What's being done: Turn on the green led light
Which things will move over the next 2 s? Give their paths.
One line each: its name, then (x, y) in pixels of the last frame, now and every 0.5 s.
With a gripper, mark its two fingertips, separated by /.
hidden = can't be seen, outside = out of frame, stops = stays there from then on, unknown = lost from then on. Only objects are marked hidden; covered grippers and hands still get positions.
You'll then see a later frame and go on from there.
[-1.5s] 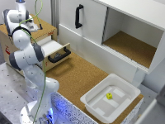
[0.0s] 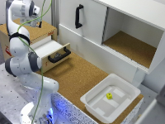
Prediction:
gripper: (31, 22)/(26, 21) (40, 25)/(31, 21) (49, 30)/(41, 25) (59, 32)/(51, 28) (63, 32)/(56, 28)

